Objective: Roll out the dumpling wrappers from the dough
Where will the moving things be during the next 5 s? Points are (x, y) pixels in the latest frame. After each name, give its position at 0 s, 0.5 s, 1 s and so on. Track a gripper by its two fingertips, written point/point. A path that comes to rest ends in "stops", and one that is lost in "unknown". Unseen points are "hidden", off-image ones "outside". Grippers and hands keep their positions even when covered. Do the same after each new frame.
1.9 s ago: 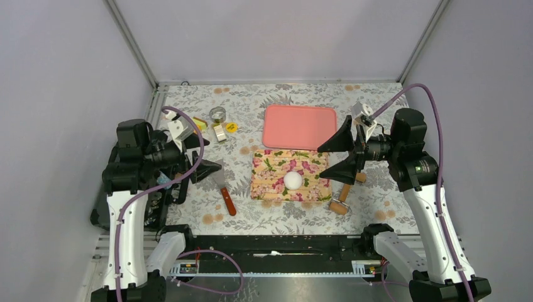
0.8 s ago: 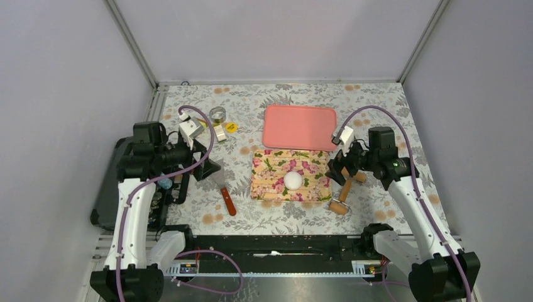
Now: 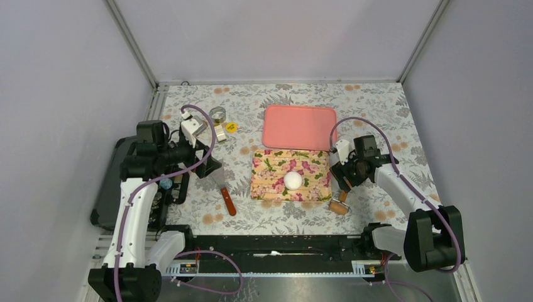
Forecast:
wooden double-ended roller: (347, 191) (349, 190) (351, 187) (351, 183) (350, 175) (357, 158) (368, 141) (379, 122) (389, 103) stops
robot's left gripper: (206, 147)/(222, 163) (208, 147)/(223, 165) (210, 147)/(225, 164) (218, 143)/(233, 162) stops
robot's right gripper: (341, 187)/(354, 176) (346, 189)/(357, 180) (356, 176)/(356, 176) (359, 168)/(359, 168) (354, 165)/(354, 165) (343, 157)/(360, 146) (360, 152)/(379, 152) (355, 142)/(372, 144) (381, 101)/(398, 109) (385, 105)/(398, 113) (383, 111)/(395, 118)

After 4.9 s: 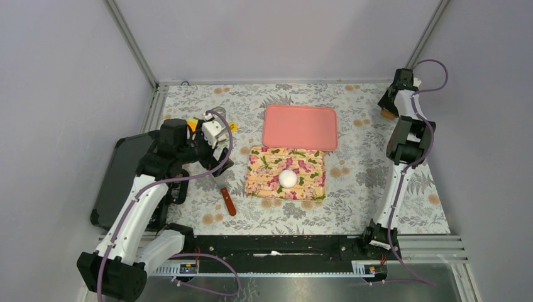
wooden double-ended roller: (392, 103) (382, 121) (377, 127) (373, 130) (367, 142) (364, 153) (365, 157) (365, 154) (367, 144) (343, 153) (325, 174)
robot's left gripper: (218, 144)/(234, 162) (217, 142)/(232, 162) (220, 143)/(234, 165) (222, 143)/(236, 165) (227, 141)/(240, 162) (245, 132)/(256, 153) (248, 134)/(259, 155) (249, 135)/(260, 156) (255, 117)/(269, 134) (267, 91)/(281, 107) (296, 136)/(309, 147)
robot's right gripper: (383, 109)/(396, 117) (375, 129)/(389, 135) (375, 143)/(390, 144) (371, 141)/(386, 140) (372, 140)/(386, 137) (373, 173)/(386, 165) (368, 157)/(385, 143) (363, 163)/(368, 159) (370, 153)/(373, 150) (345, 151)/(345, 145) (326, 171)/(324, 166)

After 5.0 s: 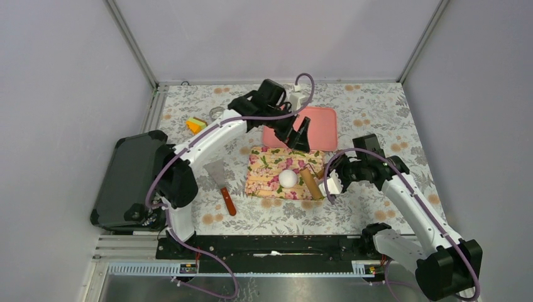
wooden double-ended roller: (324, 176) (321, 175) (318, 174) (314, 171) (297, 146) (293, 134) (298, 134) stops
robot's left gripper: (297, 139)/(310, 150) (313, 163)/(320, 172) (316, 170)/(316, 170) (310, 169)/(311, 169) (287, 150)/(287, 150) (282, 140)/(282, 141) (287, 142)/(287, 142) stops
robot's right gripper: (327, 172)/(324, 167) (328, 167)/(325, 162) (326, 167)/(323, 162) (324, 168)/(319, 143) (314, 142)/(327, 117) (311, 137)/(315, 123) (306, 140)/(306, 123) (298, 134)/(296, 124) (298, 130)/(297, 127) stops

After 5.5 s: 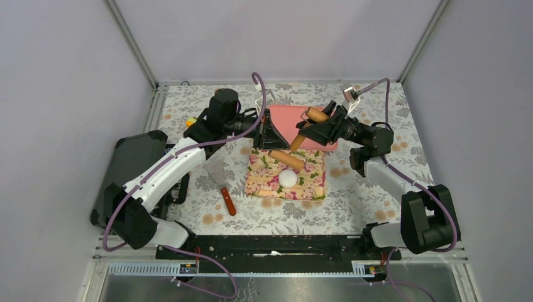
wooden double-ended roller: (300, 138) (300, 140) (305, 142) (312, 142) (309, 142) (307, 142) (307, 143) (307, 144) stops
robot's left gripper: (289, 145)/(290, 146) (289, 146)/(289, 146) (287, 141)/(289, 147) (249, 117)/(263, 130) (253, 137)/(264, 151) (285, 151)/(287, 168) (292, 154)/(293, 159) (294, 155)/(294, 160) stops
robot's right gripper: (299, 130)/(297, 124) (299, 134)/(298, 129) (299, 134)/(298, 129) (300, 137)/(302, 131) (291, 152)/(293, 145) (297, 128)/(297, 125) (297, 130)/(297, 127) (297, 130)/(297, 127) (297, 133)/(297, 130) (297, 141)/(297, 135) (297, 140)/(297, 136)

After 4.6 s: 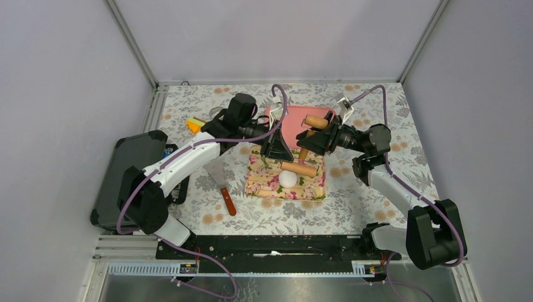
wooden double-ended roller: (306, 147) (305, 148) (304, 150) (303, 151) (302, 153) (301, 154) (298, 157) (299, 154) (299, 156) (300, 159) (299, 165)
robot's left gripper: (294, 159)/(294, 160) (291, 152)/(292, 161) (277, 139)/(280, 152) (292, 158)/(293, 168) (293, 166)/(293, 166) (290, 166)/(290, 167) (287, 166)/(287, 167) (288, 165)/(288, 165) (287, 165)/(287, 165) (260, 132)/(269, 147) (249, 141)/(264, 152)
robot's right gripper: (297, 141)/(296, 135) (297, 141)/(297, 137) (294, 145)/(294, 141) (294, 143)/(294, 140) (293, 146)/(293, 143) (292, 149)/(291, 145) (293, 155)/(292, 148) (293, 155)/(292, 149) (292, 154)/(291, 150) (295, 157)/(296, 151) (291, 160)/(293, 155)

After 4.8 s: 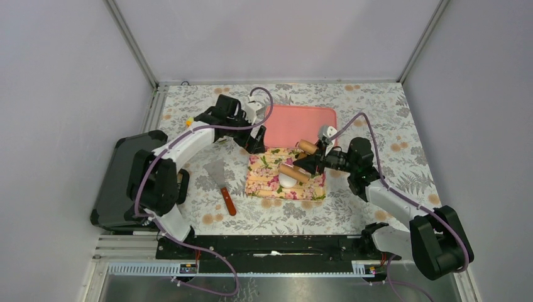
wooden double-ended roller: (300, 161) (299, 172) (298, 182) (297, 183) (297, 184) (293, 178) (289, 172) (288, 159) (289, 161) stops
robot's left gripper: (252, 138)/(265, 150) (245, 142)/(262, 151) (243, 153)/(259, 159) (250, 160)/(252, 160) stops
robot's right gripper: (293, 161)/(295, 156) (288, 173)/(289, 167) (290, 184)/(290, 177) (289, 184)/(289, 178) (289, 185)/(289, 178) (288, 179)/(289, 172) (282, 176)/(282, 170) (280, 158)/(282, 153) (282, 161)/(284, 155) (281, 164)/(283, 158) (280, 166)/(281, 160)

